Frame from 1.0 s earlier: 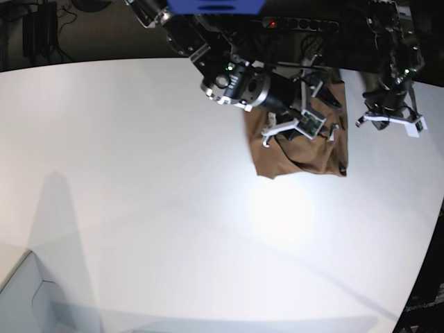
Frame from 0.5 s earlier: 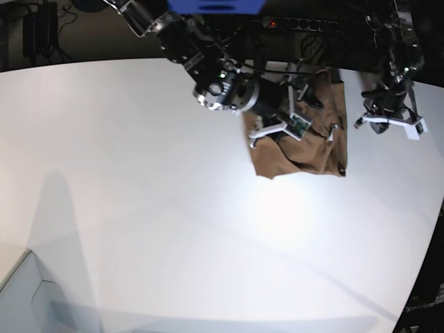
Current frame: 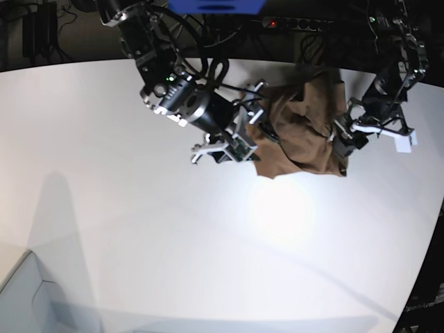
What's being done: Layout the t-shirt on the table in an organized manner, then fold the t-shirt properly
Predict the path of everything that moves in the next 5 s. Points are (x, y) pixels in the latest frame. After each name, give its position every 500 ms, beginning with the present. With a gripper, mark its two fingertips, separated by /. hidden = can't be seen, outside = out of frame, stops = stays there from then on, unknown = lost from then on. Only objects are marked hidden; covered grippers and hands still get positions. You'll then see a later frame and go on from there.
brown t-shirt: (299, 128) (298, 129) (297, 130) (302, 129) (312, 126) (315, 123) (314, 122) (310, 123) (301, 128) (283, 132) (245, 138)
robot's left gripper: (359, 137)/(338, 153) (331, 129)/(307, 143) (321, 136)/(314, 140) (319, 138)/(317, 139) (349, 132)/(348, 133) (348, 117)/(343, 121) (381, 111)/(365, 126) (365, 105)/(349, 120) (348, 121)/(330, 135) (319, 149)/(315, 150) (250, 181)/(247, 176)
robot's right gripper: (277, 138)/(260, 155) (267, 142)/(250, 159) (259, 149)/(241, 164) (259, 153)/(241, 168) (259, 151)/(241, 167) (259, 150)/(241, 166) (259, 150)/(241, 166) (259, 150)/(241, 166) (258, 150)/(240, 166) (208, 169)/(188, 180) (135, 178)/(115, 182)

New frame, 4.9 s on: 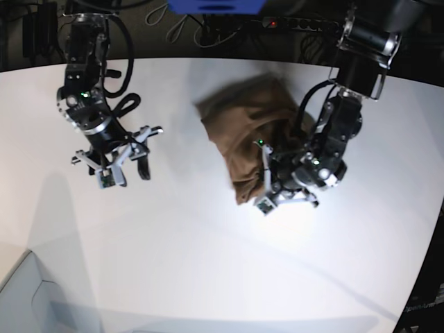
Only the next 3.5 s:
brown t-shirt: (255, 137) (215, 145) (223, 152) stops
robot's left gripper: (267, 176)/(264, 172) (206, 183)/(205, 178) (214, 209)/(205, 179) (235, 244)/(218, 206) (324, 162)/(324, 162) (362, 81)/(362, 81) (369, 31)/(369, 31) (320, 17)/(320, 17)
robot's right gripper: (150, 175)/(130, 181) (84, 158)/(65, 158) (83, 152)/(64, 152) (78, 151)/(58, 151) (35, 92)/(35, 91) (46, 49)/(45, 49) (89, 17)/(88, 17) (129, 19)/(129, 19)

